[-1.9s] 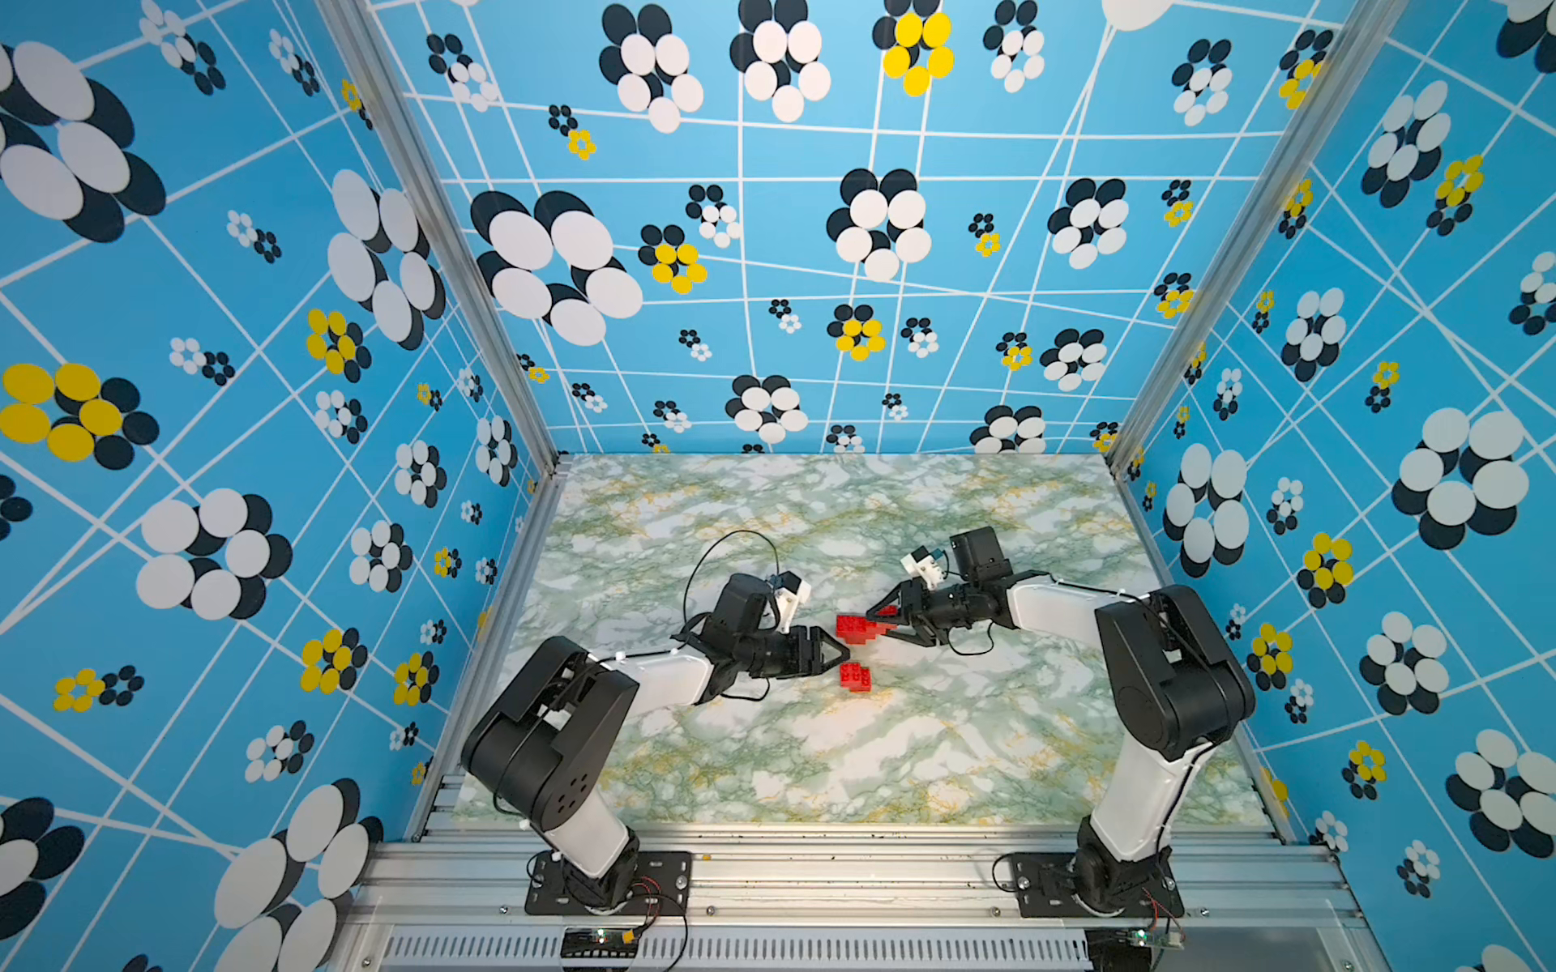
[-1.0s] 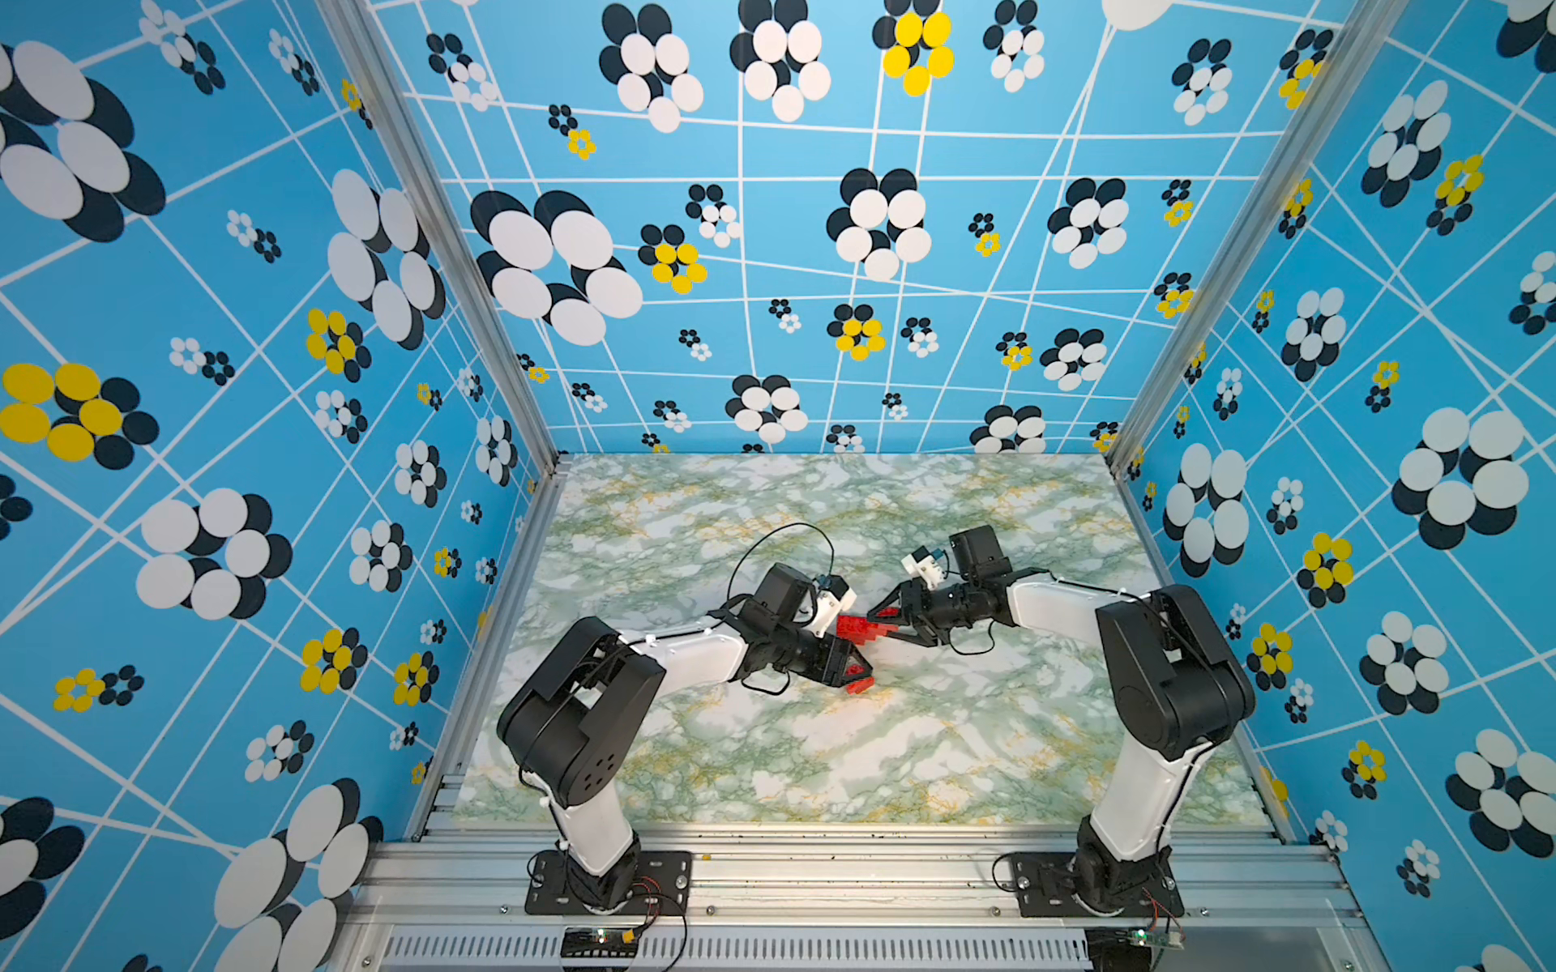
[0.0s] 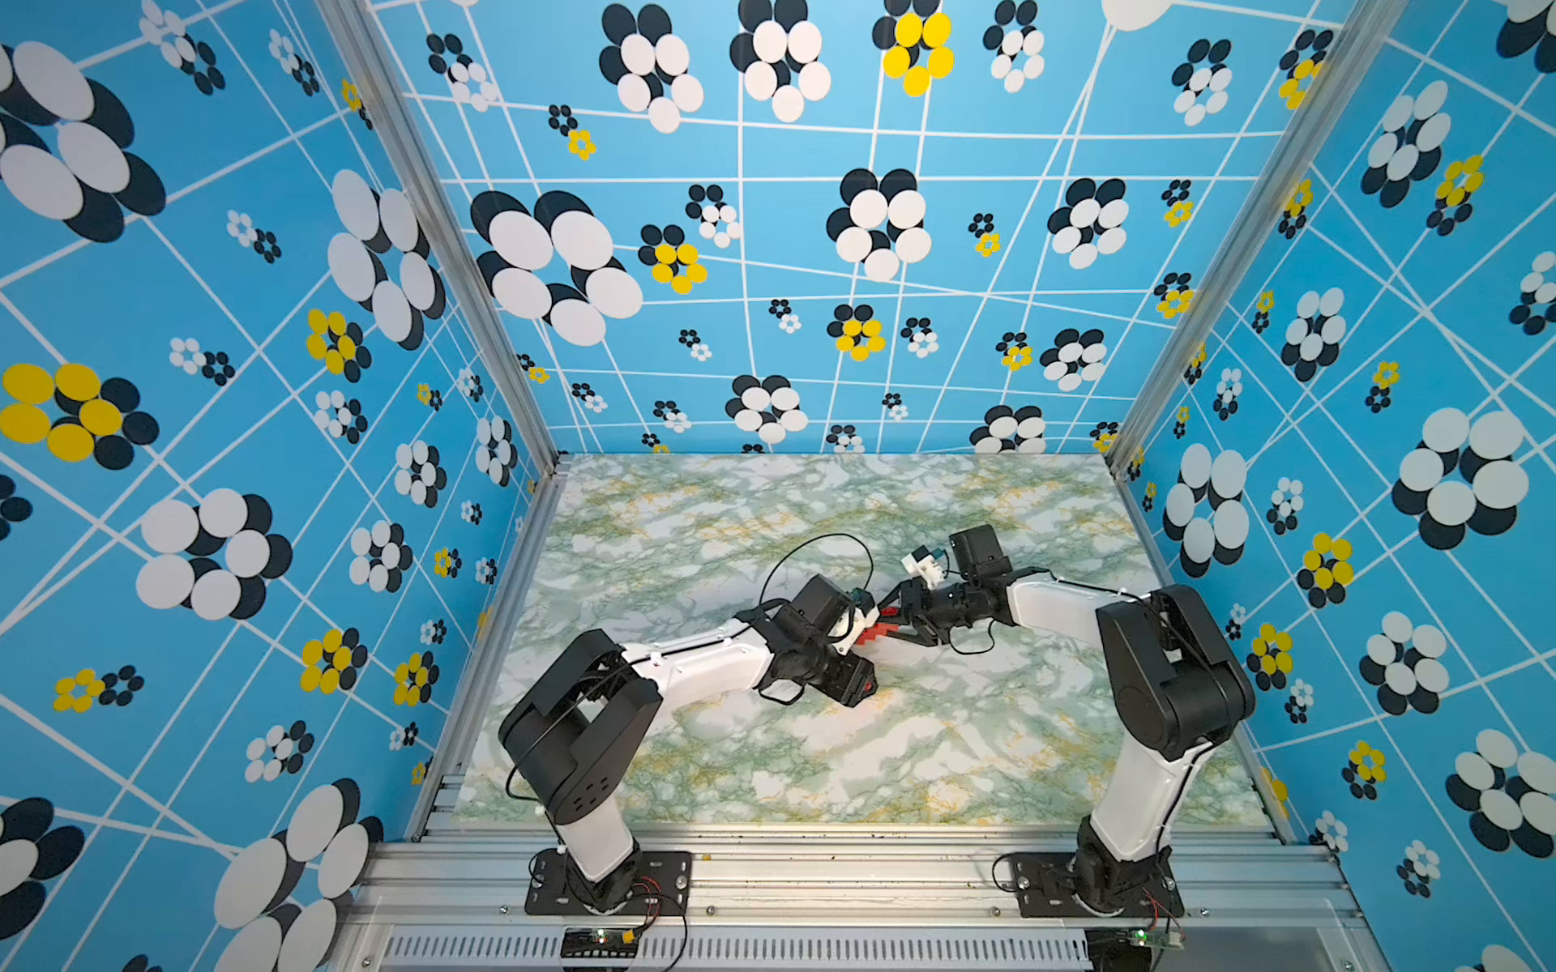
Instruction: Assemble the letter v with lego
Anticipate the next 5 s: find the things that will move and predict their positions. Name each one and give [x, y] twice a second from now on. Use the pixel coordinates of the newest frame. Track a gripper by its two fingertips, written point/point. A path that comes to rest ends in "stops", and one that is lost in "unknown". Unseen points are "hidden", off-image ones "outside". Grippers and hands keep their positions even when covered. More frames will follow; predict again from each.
small red lego brick: hidden hidden hidden [866, 678] [849, 651] [830, 637] [824, 695] hidden hidden hidden [832, 610]
robot's left gripper: [846, 673]/[875, 690] [846, 680]/[872, 696] [847, 680]/[867, 693] [849, 675]/[866, 685] [828, 645]/[844, 655] [812, 627]/[827, 638] [803, 687]/[818, 699] [804, 679]/[830, 700] [810, 679]/[826, 692] [813, 644]/[828, 656] [816, 604]/[831, 617]

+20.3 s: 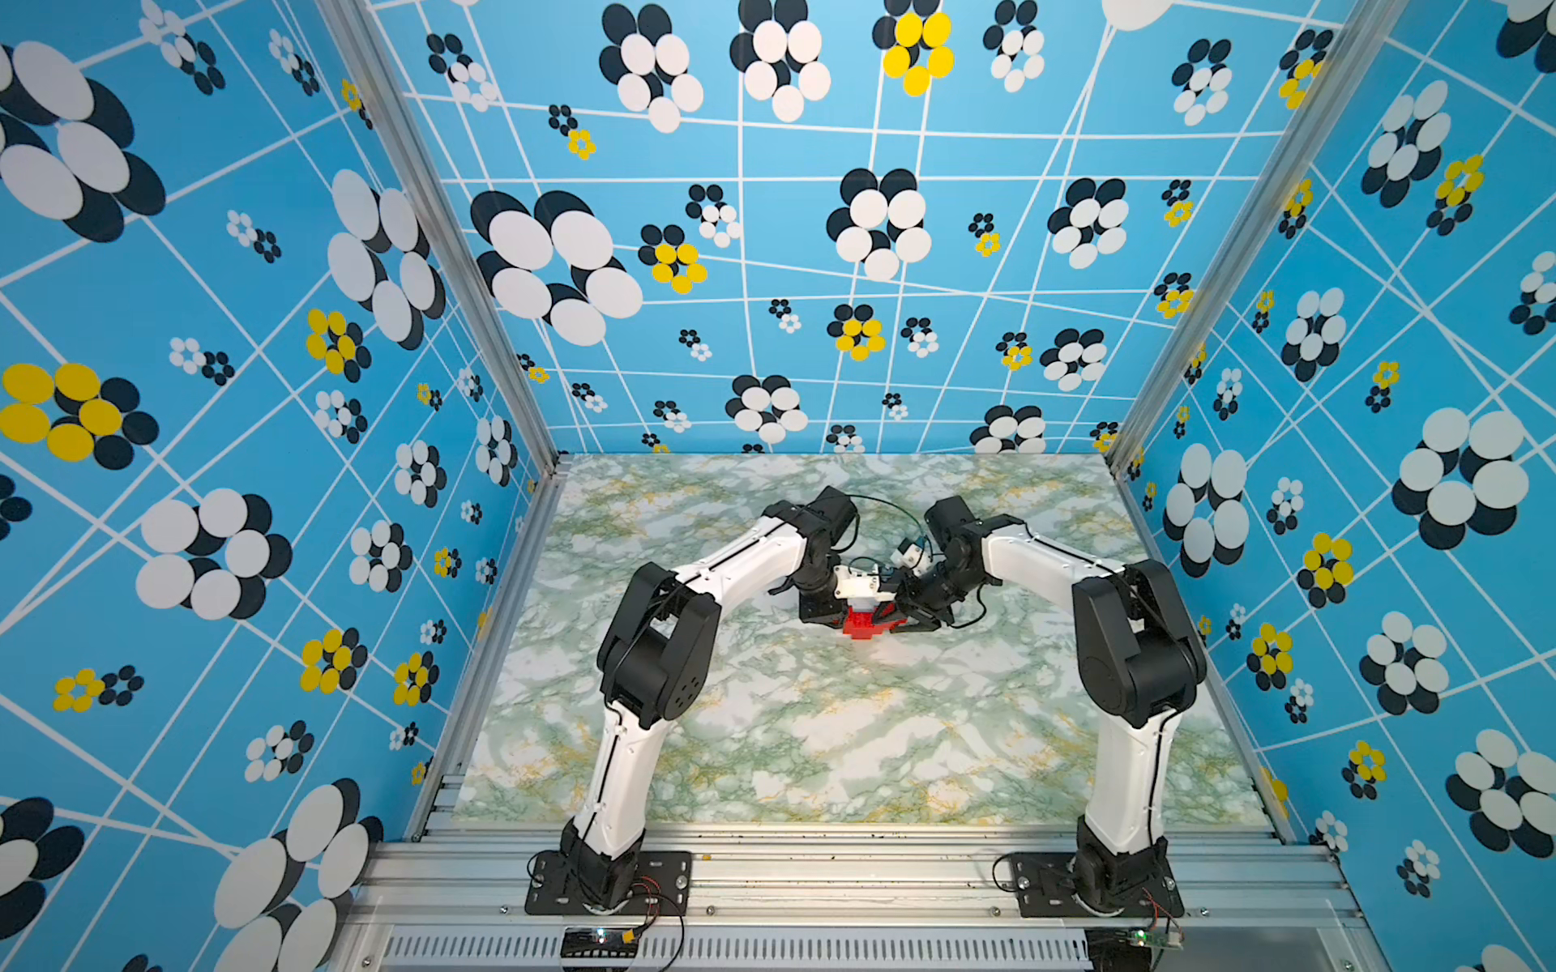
small red lego brick: [851, 615] [848, 615] [846, 615] [841, 612] [832, 607] [832, 607] [832, 607] [829, 603] [827, 617] [822, 639] [822, 649]
stepped red lego assembly: [868, 622] [868, 622] [870, 622] [873, 620] [866, 622] [866, 620] [866, 620] [863, 620] [861, 644] [858, 668] [858, 678]
robot's left gripper: [839, 610]/[840, 627] [838, 603]/[839, 655] [852, 563]/[858, 622] [813, 551]/[841, 605] [738, 579]/[788, 602] stops
robot's right gripper: [874, 622]/[890, 630] [874, 624]/[897, 634] [871, 625]/[910, 637] [897, 587]/[940, 565] [876, 618]/[885, 571] [869, 636]/[871, 598] [864, 636]/[865, 613] [857, 634]/[858, 619] [851, 657]/[851, 644] [847, 680]/[847, 668] [848, 690]/[849, 679]

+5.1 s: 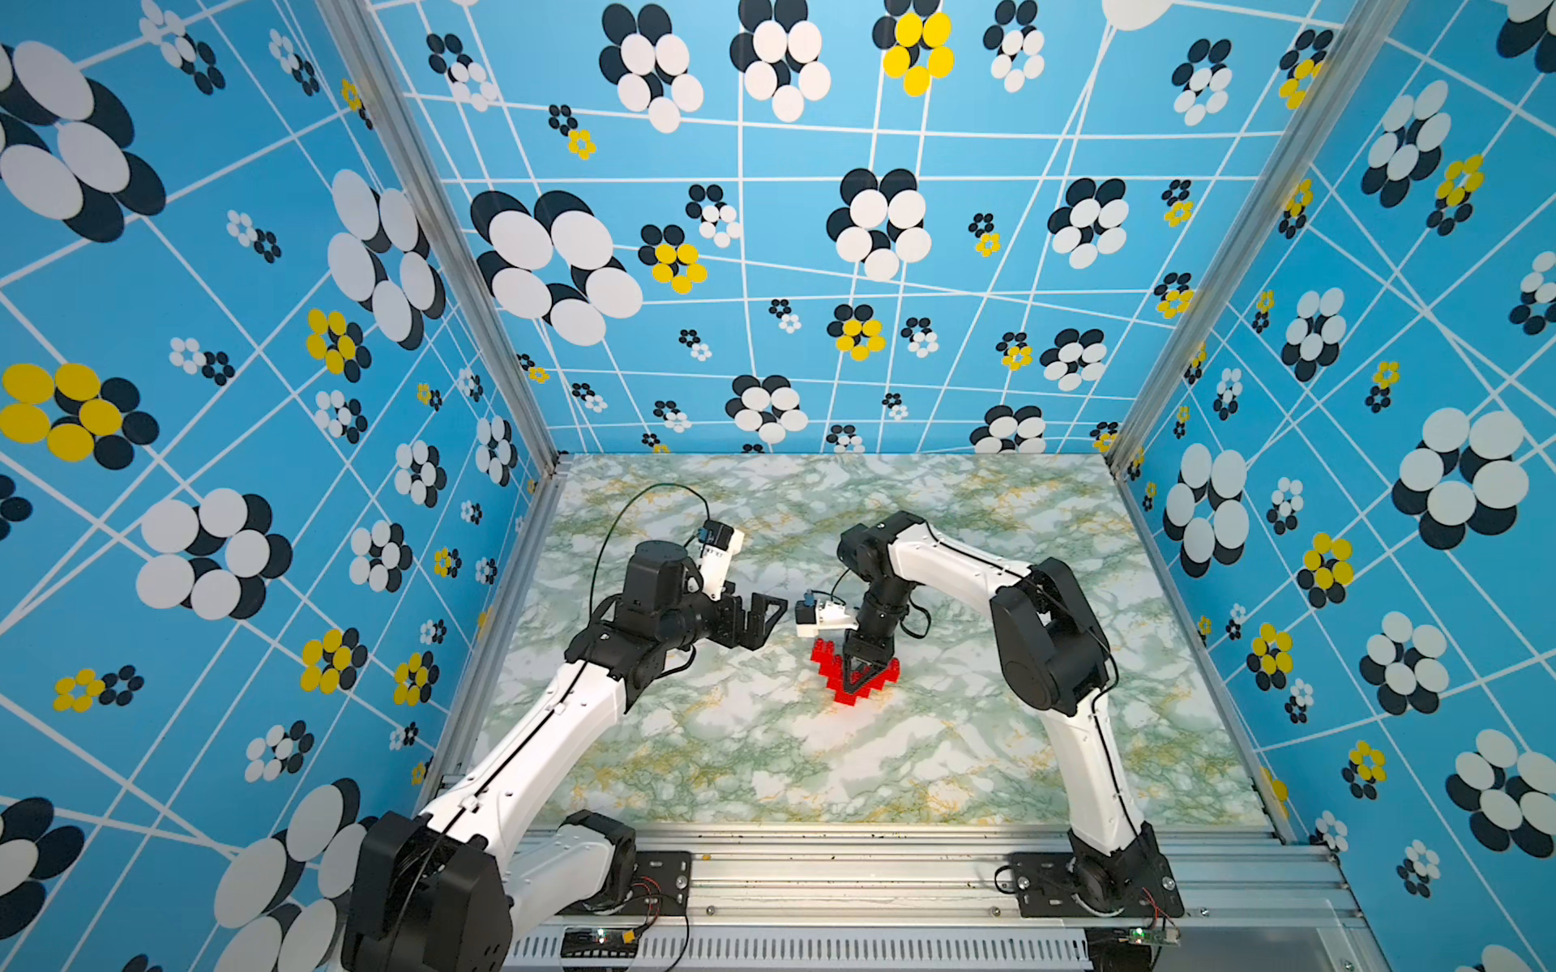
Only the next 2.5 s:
robot's left gripper: [736, 587]/[785, 605] [736, 587]/[785, 604] [649, 584]/[709, 592] [613, 600]/[670, 599] [636, 578]/[692, 582] [629, 582]/[685, 585]
robot's right gripper: [849, 691]/[850, 679] [847, 687]/[852, 665] [910, 602]/[949, 575] [994, 614]/[1050, 607] [997, 583]/[1055, 581] [1014, 592]/[1072, 597]

